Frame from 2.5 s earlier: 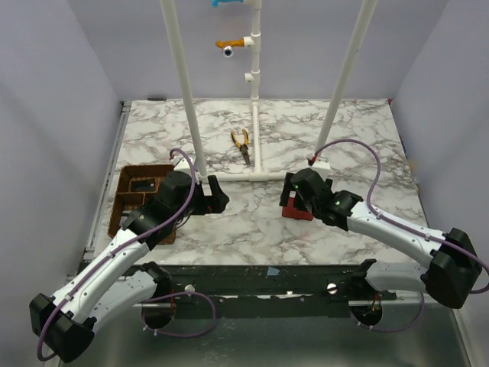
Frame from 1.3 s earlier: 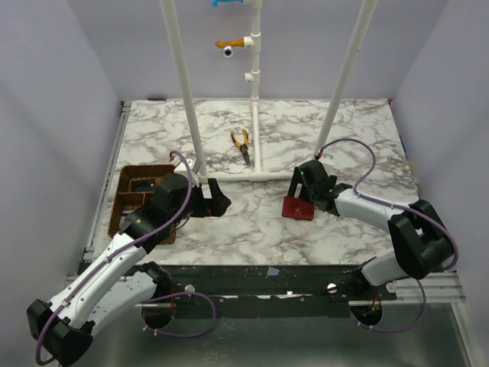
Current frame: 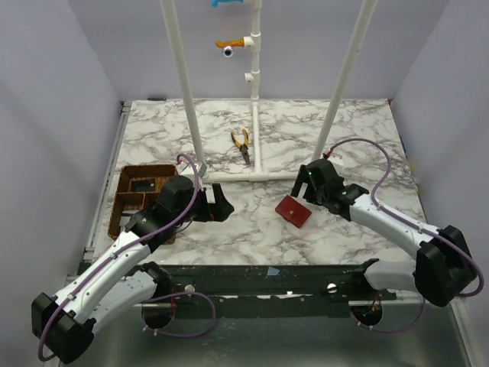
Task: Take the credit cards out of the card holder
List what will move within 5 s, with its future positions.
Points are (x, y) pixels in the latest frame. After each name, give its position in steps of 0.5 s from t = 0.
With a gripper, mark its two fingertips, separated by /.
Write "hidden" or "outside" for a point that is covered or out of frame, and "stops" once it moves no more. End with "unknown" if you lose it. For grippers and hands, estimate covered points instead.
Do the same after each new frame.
red card holder: (293, 211) (289, 212) (284, 212) (283, 213) (277, 214) (266, 217) (256, 219) (254, 220) (253, 220) stops
robot's left gripper: (211, 207)/(234, 208) (211, 207)/(233, 208) (212, 208)/(234, 209) (216, 212)/(239, 212) (222, 216)/(245, 217) (225, 216)/(246, 217) (239, 215)/(250, 217) (244, 216)/(253, 218) (244, 217)/(253, 219) (245, 217)/(252, 218) (242, 216)/(248, 217)
robot's right gripper: (293, 190)/(317, 197) (287, 199)/(310, 205) (276, 211)/(298, 217) (288, 201)/(307, 212) (289, 205)/(299, 210) (274, 215)/(278, 216) (263, 218)/(265, 219) (262, 218)/(263, 219) (262, 219)/(263, 219) stops

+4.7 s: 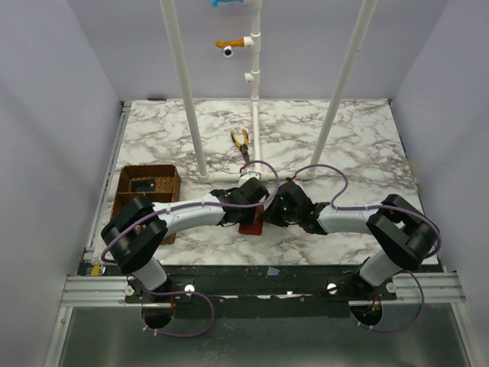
robot's left gripper: (244, 217)/(250, 218) (243, 217)/(243, 217) (240, 215)/(251, 216) (245, 214)/(254, 216) (245, 214)/(249, 215) (246, 214)/(246, 214) (234, 210)/(234, 210) stops
robot's right gripper: (261, 218)/(261, 218) (258, 218)/(259, 218) (258, 218)/(259, 218) (258, 217)/(259, 218) (258, 218)/(259, 218) (258, 218)/(259, 218) (257, 216)/(259, 217) (253, 215)/(270, 219) (256, 209)/(271, 212) (242, 206)/(249, 207) (241, 213)/(252, 214)

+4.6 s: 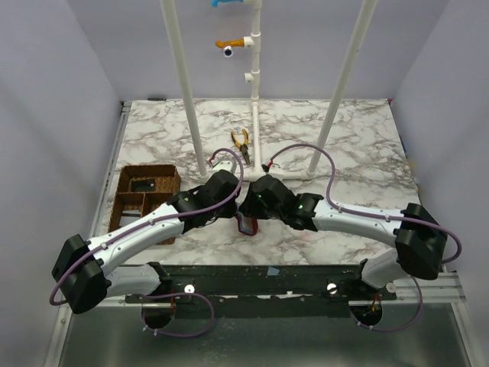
robot's left gripper: (236, 207)/(236, 207) (236, 207)/(236, 207) (234, 208)/(234, 208) (229, 209)/(229, 209) (225, 210)/(225, 210) (223, 211)/(223, 211) (222, 214)/(222, 214) (223, 214)/(223, 214) (227, 210)/(229, 210) (236, 217)/(236, 217) (255, 217)/(255, 217)
robot's right gripper: (240, 208)/(249, 209) (241, 214)/(251, 215) (245, 216)/(249, 216) (251, 214)/(253, 214) (253, 214)/(254, 214) (250, 214)/(260, 215) (249, 213)/(264, 215) (258, 219)/(262, 219) (264, 224)/(265, 224) (264, 224)/(265, 224) (265, 214)/(270, 214)

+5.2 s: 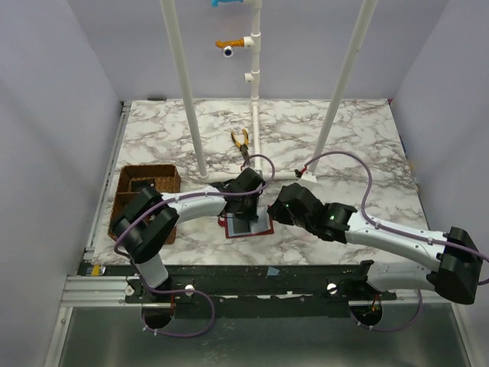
robot's left gripper: (257, 219)/(257, 219) (260, 215)/(260, 215) (254, 212)/(254, 212) (246, 212)/(246, 212) (233, 218)/(233, 218) (235, 217)/(235, 217) (235, 218)/(235, 218) (239, 219)/(239, 219) (241, 218)/(241, 218) stops
robot's right gripper: (269, 209)/(274, 210) (269, 212)/(273, 214) (258, 204)/(260, 205) (246, 202)/(247, 202) (243, 213)/(244, 213) (256, 215)/(259, 216) (255, 215)/(258, 217) (254, 216)/(257, 218) (254, 218)/(257, 220) (255, 220)/(257, 222) (257, 221)/(258, 221)

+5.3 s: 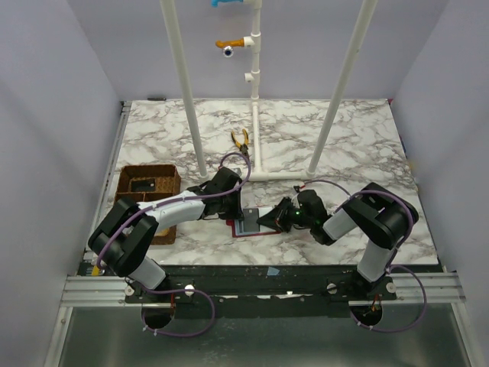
black credit card: (251, 220) (251, 220) (251, 220) (252, 220) (253, 220) (254, 220) (256, 219) (261, 218) (266, 217) stops
robot's right gripper: (258, 221)/(259, 222) (258, 221)/(258, 222) (258, 222)/(258, 222) (260, 222)/(260, 222) (261, 222)/(261, 222) (263, 221)/(263, 221) (265, 220)/(265, 220) (267, 220)/(267, 220) (274, 216)/(274, 216) (275, 215)/(275, 215) (274, 208)/(274, 208)

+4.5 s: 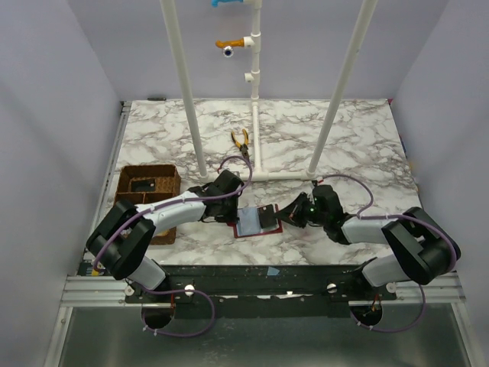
black credit card: (267, 216) (267, 214) (266, 208) (261, 201) (258, 197) (258, 195) (254, 197) (241, 200) (230, 204) (213, 205) (191, 203)
robot's left gripper: (237, 221)/(237, 221) (238, 214)/(238, 214) (235, 211)/(249, 210) (238, 210)/(251, 205) (248, 207)/(256, 200) (254, 201)/(257, 198) (256, 199)/(256, 199) (242, 202)/(242, 202) (230, 207)/(230, 207) (220, 208)/(220, 208) (191, 207)/(191, 207)
robot's right gripper: (275, 215)/(275, 215) (274, 208)/(274, 208) (274, 205)/(274, 205) (270, 196)/(270, 196) (267, 194)/(267, 194) (267, 193)/(267, 193) (267, 194)/(269, 198) (269, 181)/(282, 192) (283, 182)/(300, 194) (281, 167)/(301, 179) (283, 166)/(304, 178)

